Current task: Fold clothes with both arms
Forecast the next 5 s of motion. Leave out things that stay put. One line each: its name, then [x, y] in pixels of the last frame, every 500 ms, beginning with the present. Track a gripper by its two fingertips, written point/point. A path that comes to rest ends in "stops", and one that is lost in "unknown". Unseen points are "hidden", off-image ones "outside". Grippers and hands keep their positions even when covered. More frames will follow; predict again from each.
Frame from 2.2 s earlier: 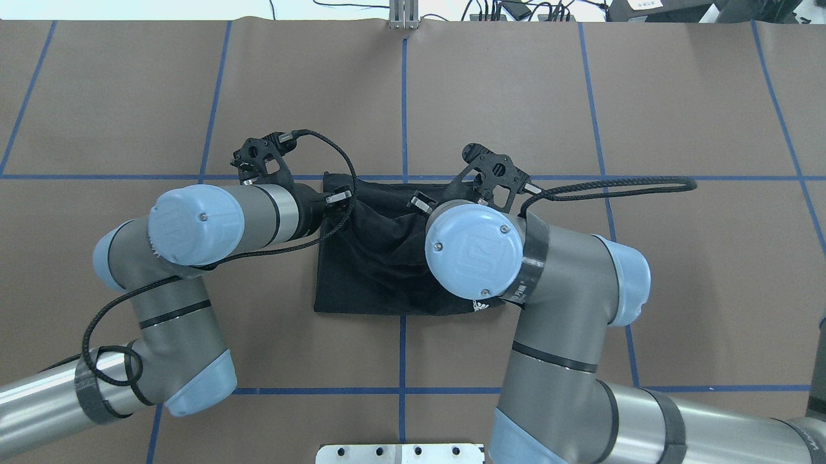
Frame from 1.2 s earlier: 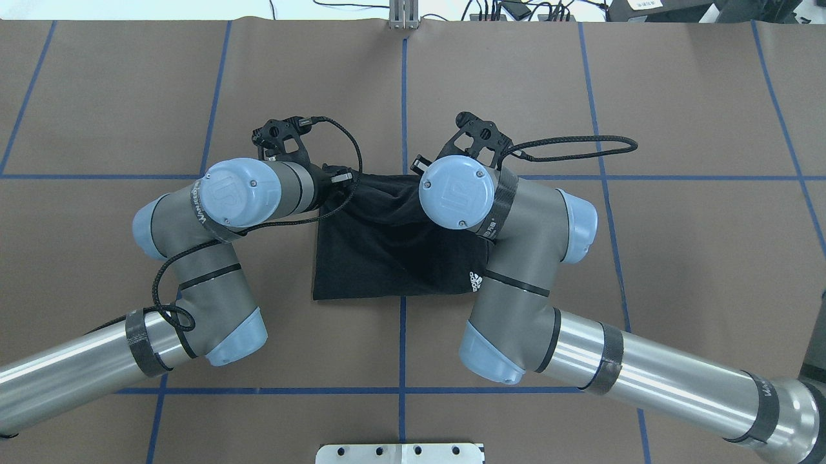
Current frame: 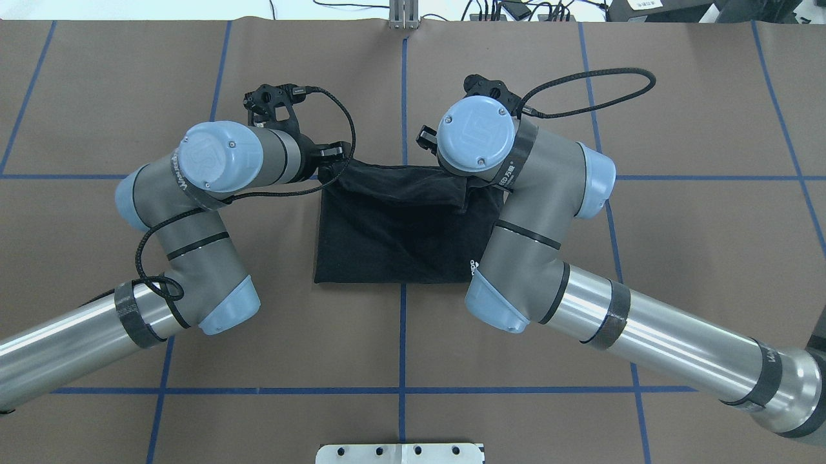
robot's left gripper: [314, 159]/[343, 154] [288, 143]/[333, 141] [286, 142]/[331, 140] [285, 142]/[330, 140] [273, 152]/[318, 151] [268, 157]/[313, 155] [265, 159]/[310, 159] [189, 144]/[240, 156] [28, 107]/[83, 131] outside outside
robot's right gripper: [440, 153]/[470, 169] [403, 180]/[450, 201] [402, 232]/[426, 240] [422, 217]/[422, 217] [428, 153]/[428, 153] [434, 110]/[434, 110] [433, 107]/[436, 109] [481, 112]/[515, 120] [620, 134]/[674, 133] [798, 164]/outside outside

